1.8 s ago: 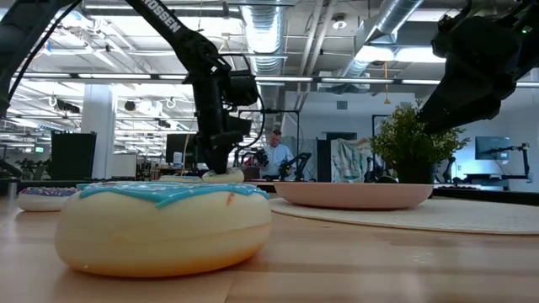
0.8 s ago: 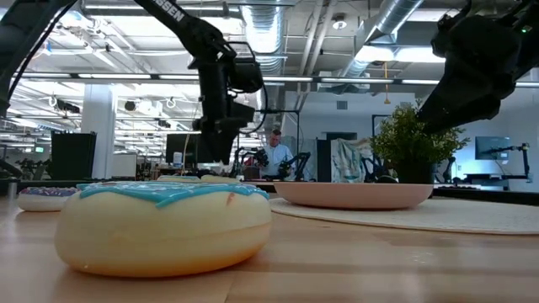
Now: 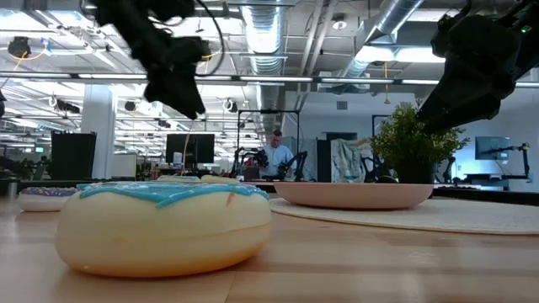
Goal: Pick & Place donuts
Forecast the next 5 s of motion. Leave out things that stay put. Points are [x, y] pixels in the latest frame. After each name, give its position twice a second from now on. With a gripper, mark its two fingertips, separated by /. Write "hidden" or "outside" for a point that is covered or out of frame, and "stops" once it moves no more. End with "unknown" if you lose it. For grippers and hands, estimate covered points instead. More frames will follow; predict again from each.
robot's left gripper: [198, 118]/[205, 113] [171, 122]/[173, 118] [160, 135]/[162, 132] [154, 143]/[154, 140] stops
robot's right gripper: [419, 121]/[425, 132] [419, 121]/[424, 132] [365, 80]/[377, 93] [327, 129]/[346, 129] [329, 178]/[348, 174] [328, 182]/[348, 177] [340, 187]/[359, 180] [338, 197]/[359, 193] [332, 194]/[354, 193] [330, 194]/[352, 195] [332, 194]/[348, 194]

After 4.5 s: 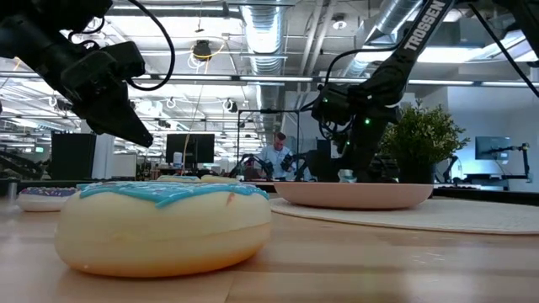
small tan donut: hidden hidden hidden [344, 143] [338, 174] [340, 178] [343, 186] hidden hidden hidden hidden
robot's left gripper: [153, 144]/[153, 141] [153, 144]/[153, 141] [153, 144]/[153, 141] [155, 141]/[156, 137] [156, 139]/[156, 135] [157, 139]/[157, 135] [157, 139]/[157, 135] [157, 138]/[157, 134] [166, 124]/[165, 119] [166, 71]/[164, 66] [127, 92]/[123, 90]
robot's right gripper: [330, 194]/[352, 195] [332, 194]/[348, 194] [328, 178]/[342, 178] [342, 149]/[353, 150] [335, 180]/[348, 180] [334, 179]/[353, 180] [335, 182]/[357, 182] [343, 128]/[360, 133] [407, 100]/[409, 109] [469, 101]/[465, 107] [469, 132]/[455, 140]

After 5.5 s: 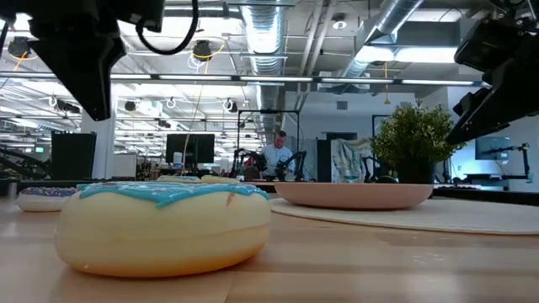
small purple sprinkled donut: [49, 199] [49, 199] [49, 199] [46, 199] [45, 199] [45, 199] [45, 199] [45, 199] [45, 199] [55, 192] [67, 184]
robot's left gripper: [104, 120]/[100, 121] [94, 120]/[92, 125] [62, 166]/[58, 179] [66, 184]/[64, 193] [63, 174]/[64, 181] [60, 187]/[70, 191] [57, 197]/[66, 202] [45, 208]/[50, 218] [45, 209]/[49, 218] [46, 210]/[49, 217] [57, 204]/[60, 211]
robot's right gripper: [463, 135]/[449, 143] [453, 137]/[442, 144] stops

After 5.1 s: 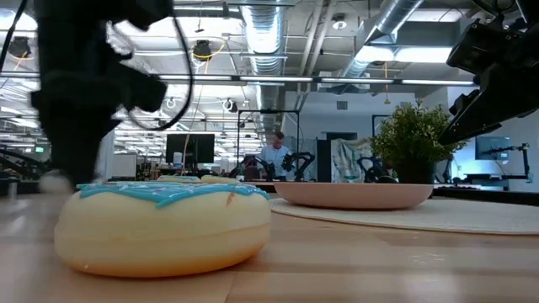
small purple sprinkled donut: [70, 182] [245, 143] [344, 151] hidden hidden hidden hidden hidden hidden hidden hidden
robot's left gripper: [76, 193]/[81, 198] [273, 125]/[288, 117] [337, 181]/[354, 187] [328, 194]/[347, 199] [325, 177]/[348, 183] [259, 94]/[265, 104] [193, 88]/[197, 79] [196, 132]/[192, 114] [197, 153]/[187, 138] [193, 185]/[179, 182] [199, 218]/[183, 229]

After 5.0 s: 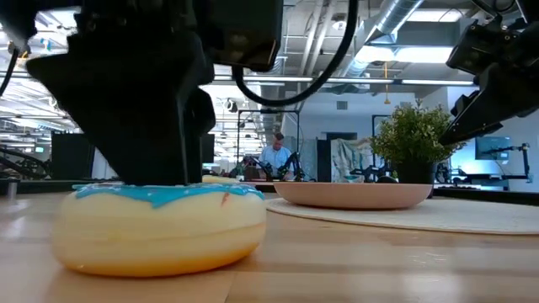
large blue-frosted donut: [159, 229] [151, 227] [152, 210] [215, 131] [216, 162] [220, 165] [213, 169] [215, 172] [216, 176] [220, 178] [220, 178]
robot's left gripper: [199, 218]/[183, 229] [191, 224]/[176, 231] [189, 207]/[179, 207] [223, 135]/[221, 134] [218, 160]/[220, 162] [216, 167]/[222, 166] [206, 168]/[212, 169] [207, 172]/[213, 173] [209, 174]/[217, 175] [209, 174]/[219, 175] [205, 166]/[215, 167]

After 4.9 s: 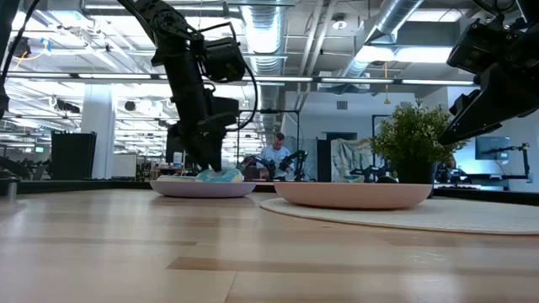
robot's left gripper: [208, 170]/[218, 172] [203, 151]/[214, 151] [217, 123]/[220, 122] [210, 117]/[210, 117] [199, 139]/[199, 139] [194, 108]/[194, 108] [185, 115]/[185, 115] [188, 110]/[187, 110] stops
robot's right gripper: [452, 136]/[442, 143] [452, 136]/[442, 143] [452, 135]/[442, 143] [449, 130]/[439, 138] [422, 112]/[417, 120] [498, 132]/[489, 137] outside outside outside outside outside

